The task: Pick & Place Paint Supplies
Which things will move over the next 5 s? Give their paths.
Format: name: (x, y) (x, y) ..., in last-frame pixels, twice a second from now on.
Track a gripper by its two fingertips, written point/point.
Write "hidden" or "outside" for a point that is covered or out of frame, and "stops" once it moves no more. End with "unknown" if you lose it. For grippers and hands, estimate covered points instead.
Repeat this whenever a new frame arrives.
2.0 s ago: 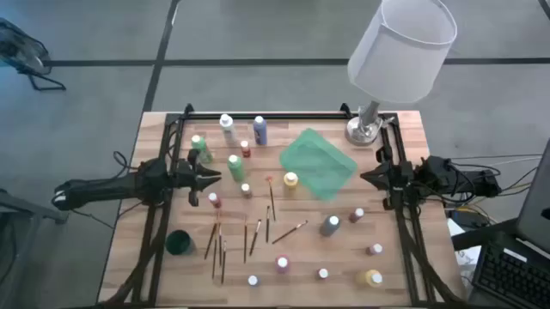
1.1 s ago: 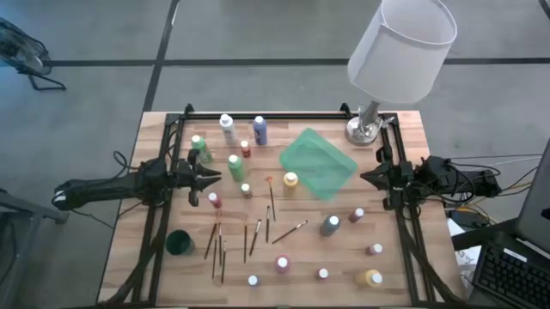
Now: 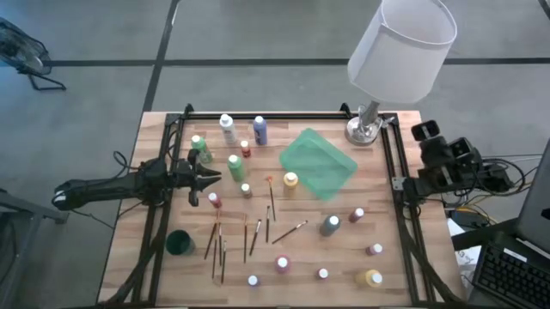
robot's right gripper: (430, 138)/(430, 138) (394, 121)/(394, 121) (335, 139)/(335, 139) (341, 163)/(340, 157) (346, 200)/(344, 189) (347, 224)/(349, 213) (338, 231)/(341, 218) (334, 228)/(337, 214) (334, 230)/(337, 218) (331, 228)/(334, 217) (330, 226)/(333, 216)

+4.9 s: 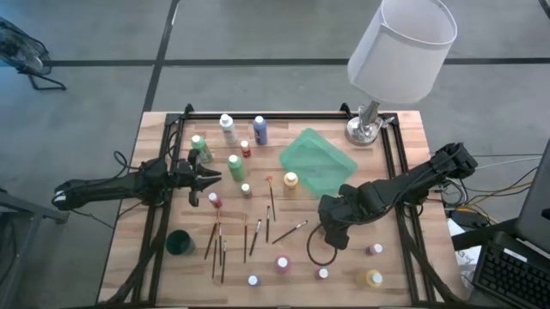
dark teal paint bottle: (329, 226) (329, 226) (328, 226) (328, 226) (329, 226) (332, 200) (335, 175) (339, 167) (343, 164) (346, 163) (348, 161)
robot's right gripper: (330, 226)/(333, 216) (328, 226)/(332, 213) (329, 224)/(331, 216) (330, 225)/(332, 218) (331, 224)/(333, 218) (330, 205)/(332, 199) (336, 171)/(339, 166) (346, 156)/(350, 151) (345, 162)/(349, 158) (349, 160)/(354, 156) (348, 158)/(354, 154)

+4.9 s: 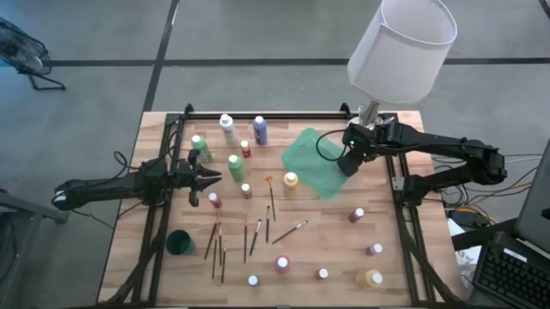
robot's right gripper: (349, 158)/(354, 154) (348, 159)/(355, 153) (346, 149)/(354, 142) (347, 145)/(354, 140) (348, 164)/(351, 160) (348, 162)/(350, 160) (355, 180)/(356, 179) (358, 187)/(359, 186) (358, 193)/(359, 192) (360, 198)/(361, 198) (359, 201)/(360, 200)

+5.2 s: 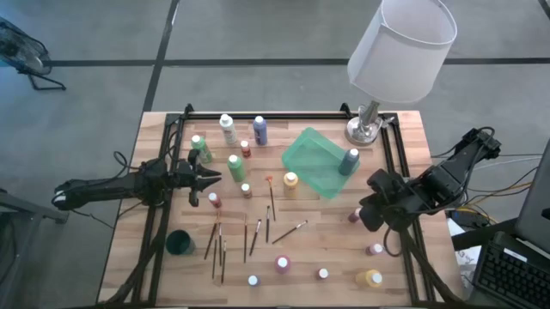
robot's right gripper: (360, 203)/(361, 202) (378, 210)/(379, 209) (375, 214)/(380, 206) (367, 209)/(376, 199) (366, 212)/(376, 200) (368, 215)/(377, 204) (365, 211)/(374, 201) (364, 211)/(374, 200) (361, 219)/(370, 211) (357, 215)/(368, 206) (354, 217)/(365, 208)

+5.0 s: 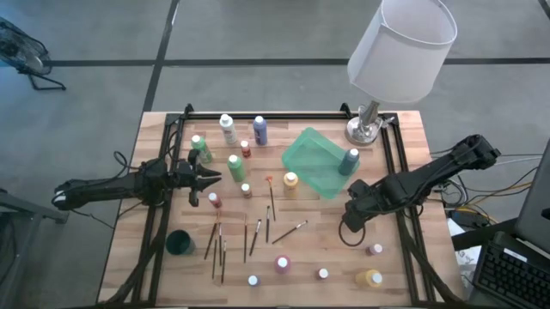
robot's right gripper: (354, 217)/(365, 208) (352, 214)/(361, 207) (354, 216)/(362, 209) (354, 216)/(361, 211) (353, 218)/(360, 211) (352, 219)/(361, 211) (351, 215)/(360, 208) (346, 207)/(355, 199) (331, 190)/(338, 180) (355, 211)/(358, 203) (361, 246)/(367, 240)

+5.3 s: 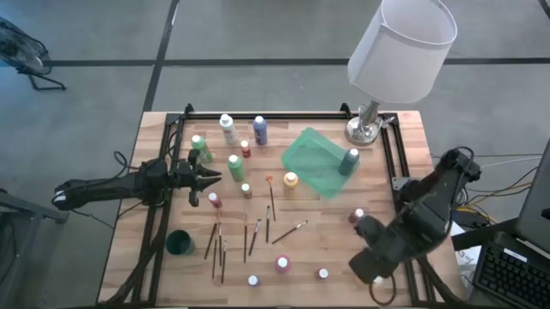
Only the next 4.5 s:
robot's right gripper: (369, 267)/(375, 261) (378, 284)/(388, 278) (372, 279)/(385, 270) (371, 282)/(384, 273) (371, 285)/(383, 277) (372, 283)/(381, 276) (373, 281)/(379, 277) (373, 282)/(379, 278) (370, 276)/(376, 271) (360, 243)/(365, 238)

